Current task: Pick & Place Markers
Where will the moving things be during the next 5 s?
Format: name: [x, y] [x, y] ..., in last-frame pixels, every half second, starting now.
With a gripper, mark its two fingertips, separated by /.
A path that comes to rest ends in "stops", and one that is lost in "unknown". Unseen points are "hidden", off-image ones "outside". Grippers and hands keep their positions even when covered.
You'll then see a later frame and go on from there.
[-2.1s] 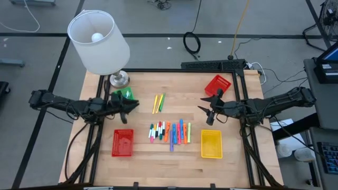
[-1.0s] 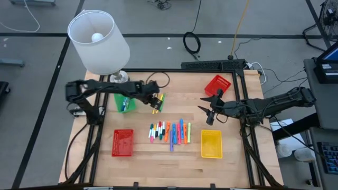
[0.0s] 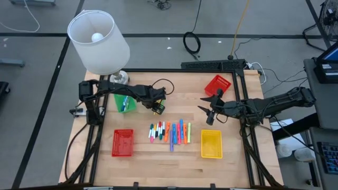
yellow pen: [156, 105] [156, 105] [157, 105] [156, 106] [156, 107] hidden [178, 107] [180, 111] [182, 116] [183, 119] [185, 119]
green pen: [162, 102] hidden hidden hidden [170, 109] [170, 109] hidden hidden hidden [170, 109] [170, 109]
robot's left gripper: [151, 106]/[155, 108] [152, 105]/[156, 108] [150, 108]/[154, 110] [150, 109]/[151, 110] [146, 104]/[147, 105] [155, 96]/[155, 96] [177, 107]/[177, 108] [179, 112]/[179, 113] [181, 117]/[181, 118] [183, 120]/[183, 121] [184, 120]/[183, 120]
robot's right gripper: [198, 106]/[200, 100] [198, 106]/[200, 100] [198, 106]/[200, 100] [198, 106]/[200, 100] [198, 106]/[200, 100] [198, 106]/[201, 100] [195, 106]/[198, 100] [187, 115]/[188, 107] [182, 117]/[183, 109] [182, 120]/[182, 112] [182, 120]/[182, 116]

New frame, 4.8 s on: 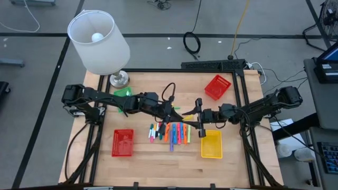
yellow pen: [184, 118] [185, 119] [190, 115] [198, 107] [214, 92] hidden hidden hidden hidden [220, 95] [220, 95]
red plastic basket: [218, 87] [218, 87] [218, 87] [218, 87] [218, 87] [218, 88] [219, 90] [221, 93] stops
robot's left gripper: [184, 120]/[183, 121] [183, 121]/[183, 121] [184, 117]/[183, 123] [167, 101]/[166, 114] [151, 92]/[153, 106] [150, 94]/[153, 107] [150, 94]/[153, 107] [151, 93]/[154, 107] [151, 93]/[154, 107] [150, 95]/[152, 108] [155, 100]/[159, 112]
robot's right gripper: [183, 121]/[182, 115] [183, 121]/[182, 120] [183, 121]/[182, 120] [188, 109]/[188, 108] [210, 86]/[210, 86] [214, 85]/[215, 84] [215, 92]/[215, 92] [223, 94]/[223, 94] [221, 91]/[223, 90] [214, 88]/[218, 86] [195, 102]/[195, 97]

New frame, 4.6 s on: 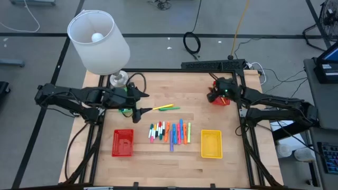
yellow pen: [163, 107] [163, 107] [163, 107] [163, 107] [164, 106] [165, 106] [165, 102] [165, 97] [166, 91] [194, 111] [217, 127]
pale green highlighter: [189, 132] [189, 132] [189, 132] [189, 132] [189, 132] [189, 132] [189, 132] [189, 132] [189, 132] [195, 135] [199, 138]
robot's left gripper: [150, 95]/[153, 108] [158, 100]/[161, 112] [158, 96]/[161, 106] [158, 99]/[161, 109] [158, 102]/[160, 111] [160, 105]/[161, 110] [160, 107]/[160, 108] [160, 96]/[160, 96] [165, 94]/[165, 94] [169, 112]/[169, 112] [168, 107]/[168, 108]
robot's right gripper: [208, 88]/[212, 85] [194, 106]/[194, 101] [194, 123]/[193, 117] [195, 124]/[193, 118] [195, 124]/[193, 118] [195, 123]/[193, 118] [195, 123]/[193, 118] [195, 124]/[193, 119] [193, 117]/[193, 112] [186, 116]/[187, 108] [187, 117]/[188, 108]

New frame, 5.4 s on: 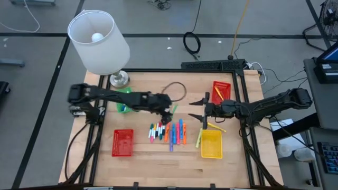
green pen: [173, 112] [173, 112] [172, 112] [170, 111] [168, 108] [174, 96] [176, 96] [177, 99] [178, 102] [177, 103] [187, 102]
robot's left gripper: [170, 108]/[173, 115] [171, 107]/[176, 114] [168, 109]/[172, 115] [166, 112]/[167, 114] [164, 108]/[165, 108] [176, 91]/[176, 92] [181, 96]/[182, 97] [181, 99]/[180, 100] [180, 100]/[180, 101] [179, 99]/[179, 102] [167, 90]/[168, 98]
robot's right gripper: [188, 113]/[189, 104] [190, 113]/[191, 104] [190, 113]/[191, 104] [190, 113]/[191, 104] [190, 113]/[191, 104] [187, 107]/[189, 99] [179, 105]/[180, 96] [170, 107]/[170, 96] [166, 107]/[166, 102] [166, 107]/[166, 106] [174, 105]/[174, 104]

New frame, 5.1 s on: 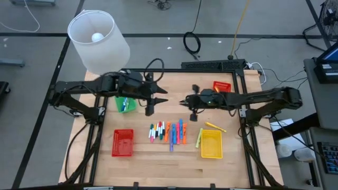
yellow pen: [215, 127] [215, 127] [215, 127] [215, 127] [215, 127] [215, 127] [215, 127] [215, 127] [215, 127] [215, 126] [208, 122]
green pen: [189, 102] hidden hidden hidden hidden [219, 95] stops
robot's left gripper: [168, 93]/[168, 100] [161, 95]/[161, 101] [152, 103]/[151, 111] stops
robot's right gripper: [180, 103]/[181, 103] [207, 94]/[207, 93] [217, 93]/[217, 93] [222, 95]/[223, 94] [221, 96]/[224, 94] [211, 104]/[214, 101] [218, 120]/[220, 117] [228, 132]/[230, 130] [230, 133]/[230, 133] [228, 132]/[228, 132] [219, 128]/[219, 128]

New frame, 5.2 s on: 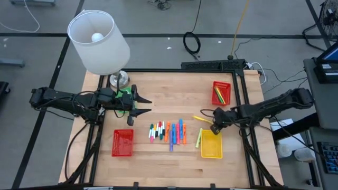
yellow pen: [203, 120] [198, 118] [196, 116] [196, 116] hidden hidden hidden [196, 116] hidden hidden hidden
robot's left gripper: [152, 102]/[152, 109] [152, 102]/[152, 109] [152, 102]/[152, 109] [153, 103]/[153, 110] [172, 101]/[174, 107] [193, 114]/[195, 119] [197, 116]/[197, 120] [194, 120]/[194, 120] [170, 100]/[170, 100] [159, 96]/[159, 97] [160, 96]/[160, 97]
robot's right gripper: [214, 123]/[214, 123] [209, 118]/[209, 118] [203, 115]/[203, 115] [192, 110]/[192, 110] [193, 109]/[193, 109] [203, 121]/[205, 112] [206, 123]/[207, 114] [203, 109]/[206, 102] [201, 116]/[199, 110] [200, 120]/[197, 115] [198, 120]/[195, 116]

